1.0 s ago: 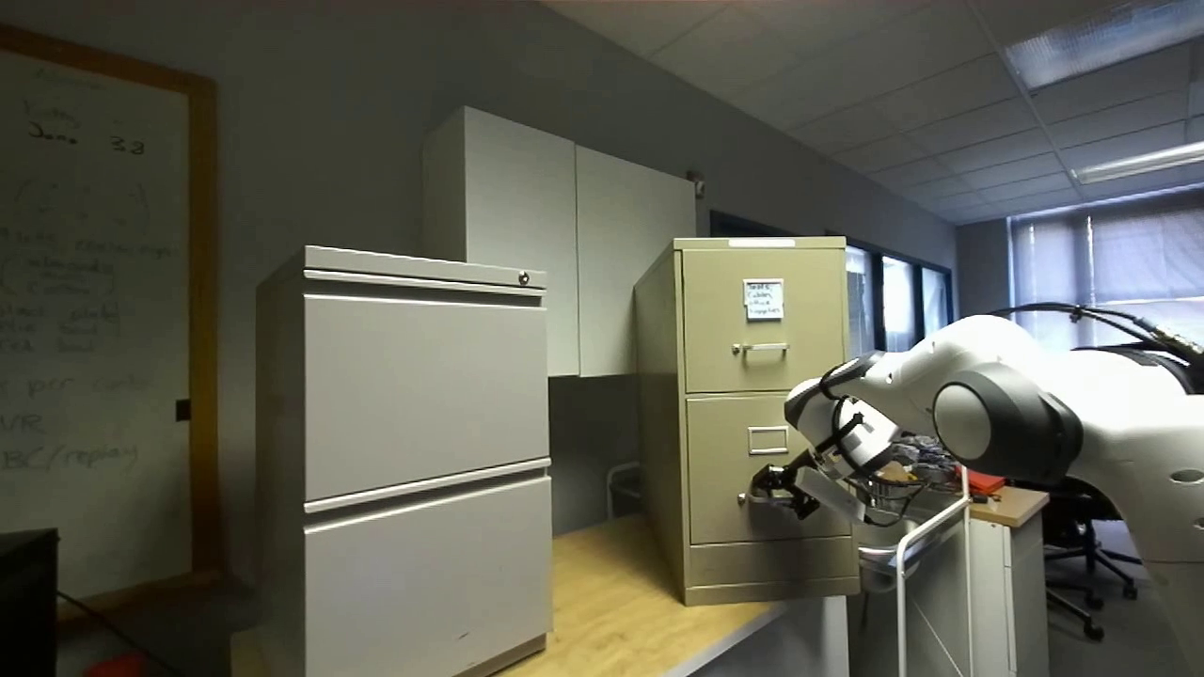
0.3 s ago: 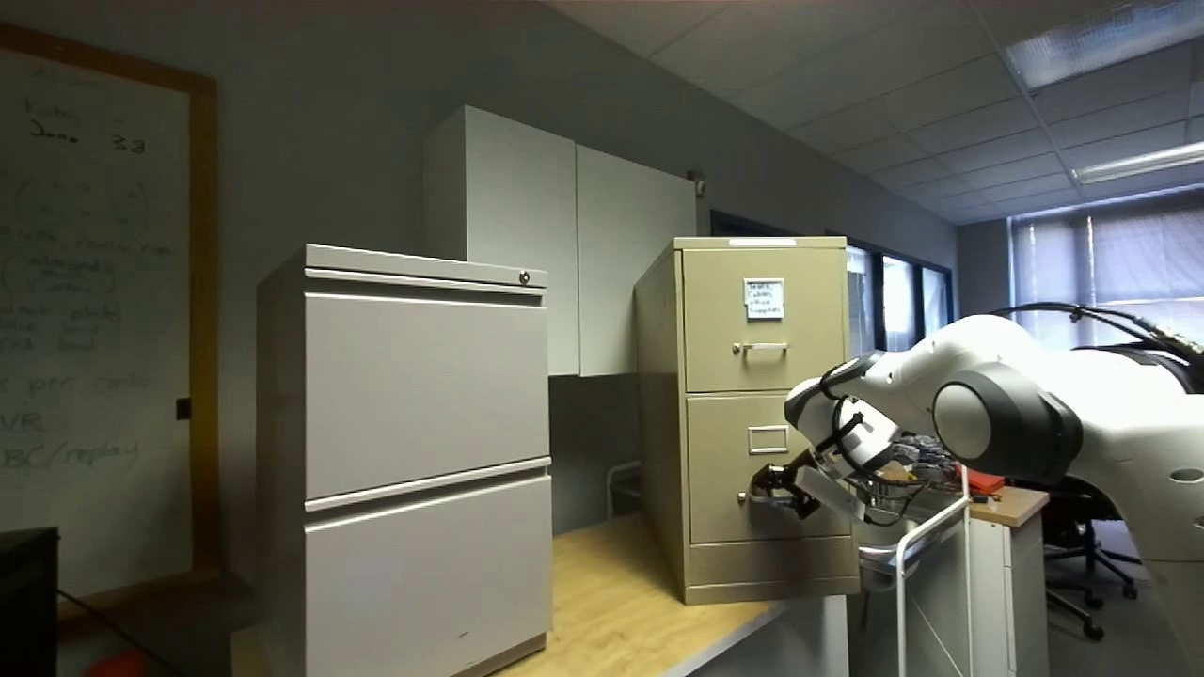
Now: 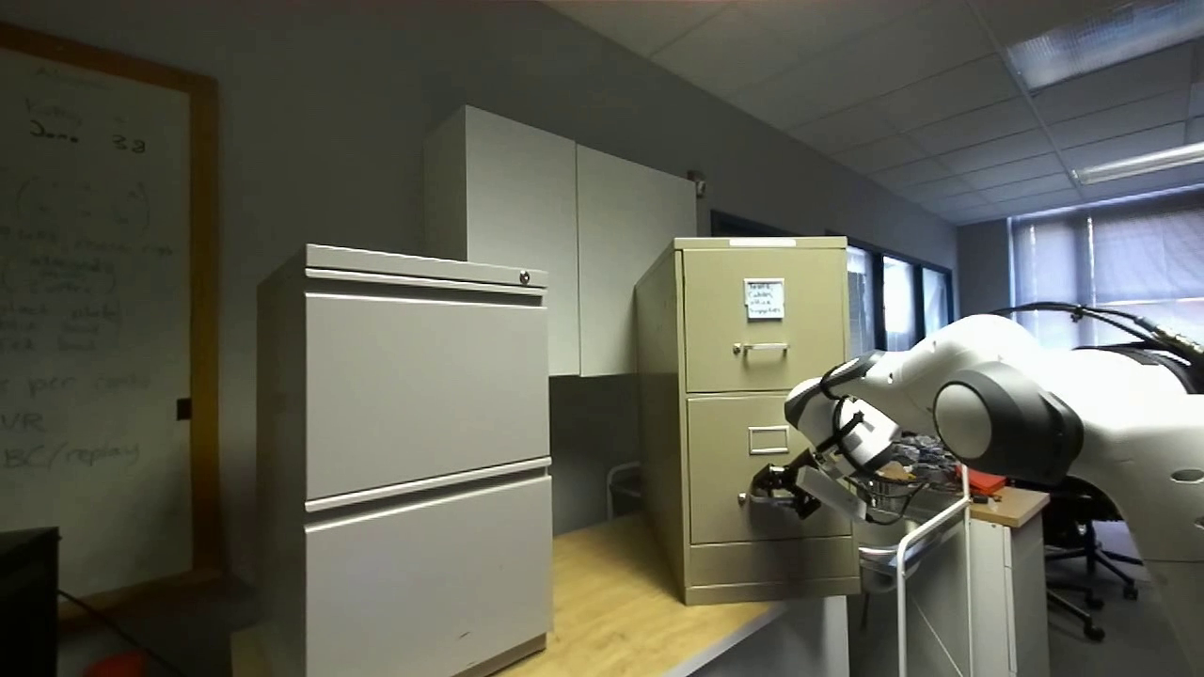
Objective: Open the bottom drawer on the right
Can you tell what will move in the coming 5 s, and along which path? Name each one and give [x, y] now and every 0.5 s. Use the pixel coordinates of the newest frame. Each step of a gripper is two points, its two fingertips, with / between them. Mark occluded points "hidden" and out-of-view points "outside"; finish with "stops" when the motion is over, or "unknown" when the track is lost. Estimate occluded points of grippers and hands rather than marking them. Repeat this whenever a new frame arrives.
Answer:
olive metal filing cabinet drawer: [768, 468] [773, 470] [778, 472] [783, 476] [795, 484] [804, 491] [813, 500] [823, 508] [831, 515] stops
gripper: [770, 508]/[768, 507] [769, 511]/[768, 511] [770, 514]/[769, 514] [765, 518]/[764, 517] [783, 529]/[782, 528] [795, 541]/[794, 540] [805, 553]/[804, 552] [817, 566]/[816, 565] [825, 576]/[824, 575] [833, 590]/[826, 579] [850, 605]/[824, 574]

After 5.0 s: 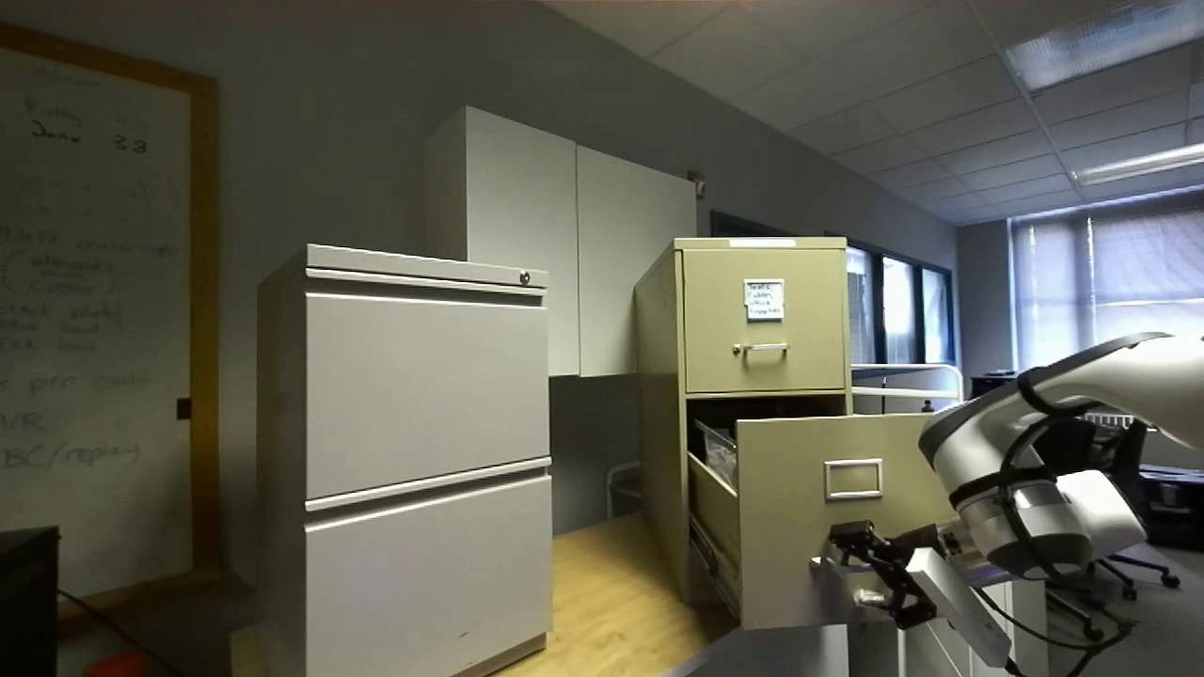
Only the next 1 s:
gripper: [850, 605]/[824, 574] [881, 605]/[828, 569] [907, 597]/[844, 571]

